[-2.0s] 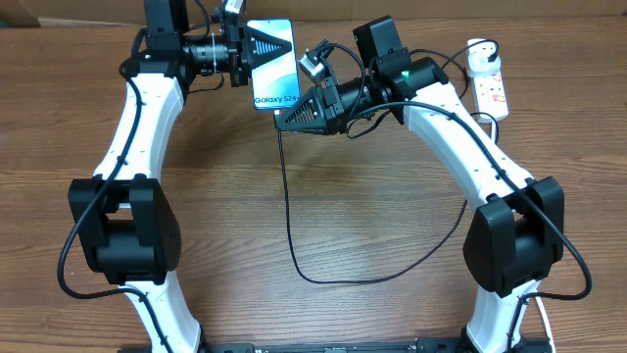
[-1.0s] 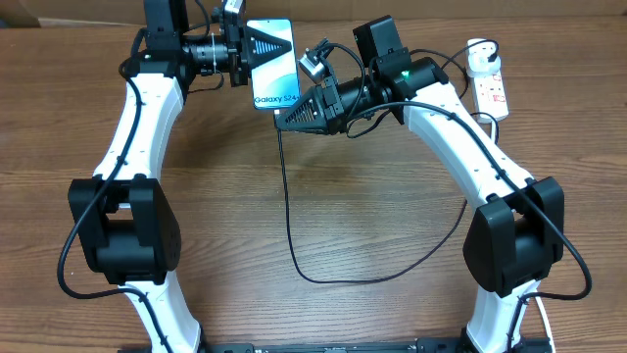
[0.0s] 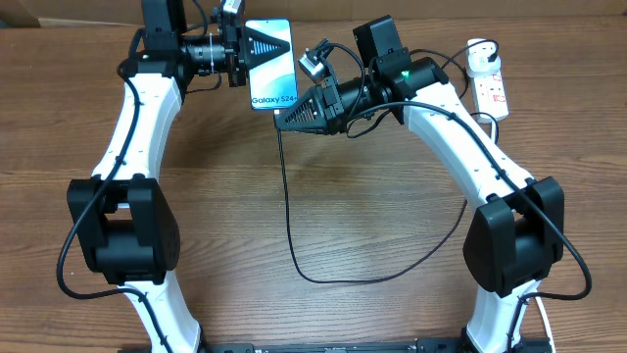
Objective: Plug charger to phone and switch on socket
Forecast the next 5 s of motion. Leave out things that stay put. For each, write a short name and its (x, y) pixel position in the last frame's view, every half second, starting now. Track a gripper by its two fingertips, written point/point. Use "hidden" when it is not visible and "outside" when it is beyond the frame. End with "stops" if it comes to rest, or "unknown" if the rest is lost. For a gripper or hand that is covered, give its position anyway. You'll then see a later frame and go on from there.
Galaxy S24+ phone: (270, 64) (270, 65) (268, 65) (268, 56) (268, 47) (268, 45) (268, 45) (269, 47) (269, 46) (269, 44) (257, 41)
black charger cable plug: (277, 119) (277, 119) (274, 120) (275, 112) (275, 104) (275, 102) (276, 103) (276, 104) (276, 105) (276, 107) (293, 123)
robot's left gripper: (288, 50)/(288, 49) (288, 50)/(288, 50) (287, 51)/(287, 50) (283, 46)/(283, 45) (286, 32)/(286, 32) (286, 31)/(286, 30) (286, 30)/(286, 30) (286, 31)/(286, 31) (285, 31)/(286, 31) (284, 31)/(284, 31) (249, 17)/(249, 17)
robot's right gripper: (281, 126)/(281, 126) (281, 126)/(281, 126) (278, 125)/(278, 125) (275, 116)/(275, 116) (278, 109)/(278, 109) (278, 107)/(278, 107) (278, 107)/(278, 107) (279, 109)/(279, 109) (278, 107)/(278, 107) (278, 109)/(278, 109) (314, 126)/(314, 126)

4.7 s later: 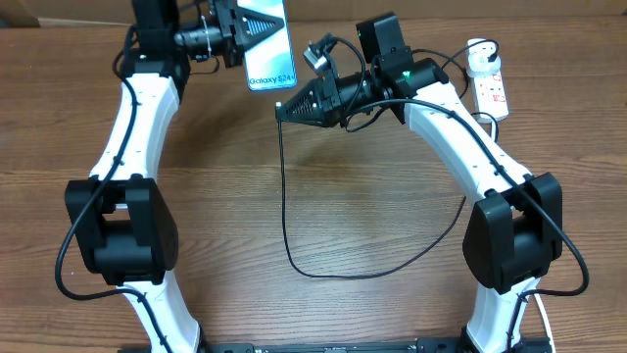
Galaxy S24+ phone: (266, 42) (252, 40) (238, 38) (237, 38) (237, 39) (237, 40) (237, 40) (242, 39) (249, 38) stops
black charger cable plug: (278, 112) (300, 129) (321, 147) (324, 151) (323, 154) (321, 157) (308, 155) (289, 140) (271, 121) (267, 107) (276, 96)
robot's left gripper: (277, 23)/(277, 23) (248, 17)/(248, 17) (249, 17)/(249, 17) (249, 18)/(249, 18) (250, 19)/(250, 19) (250, 19)/(250, 19) (250, 19)/(250, 19) (250, 20)/(250, 20) (253, 17)/(253, 17) (265, 17)/(265, 17) (264, 18)/(264, 18)
robot's right gripper: (283, 117)/(283, 117) (323, 134)/(323, 134) (322, 149)/(337, 148) (321, 154)/(339, 155) (314, 159)/(332, 159) (324, 159)/(324, 159) (310, 164)/(310, 164) (290, 146)/(290, 146) (276, 133)/(276, 133) (266, 123)/(266, 123) (280, 107)/(280, 107)

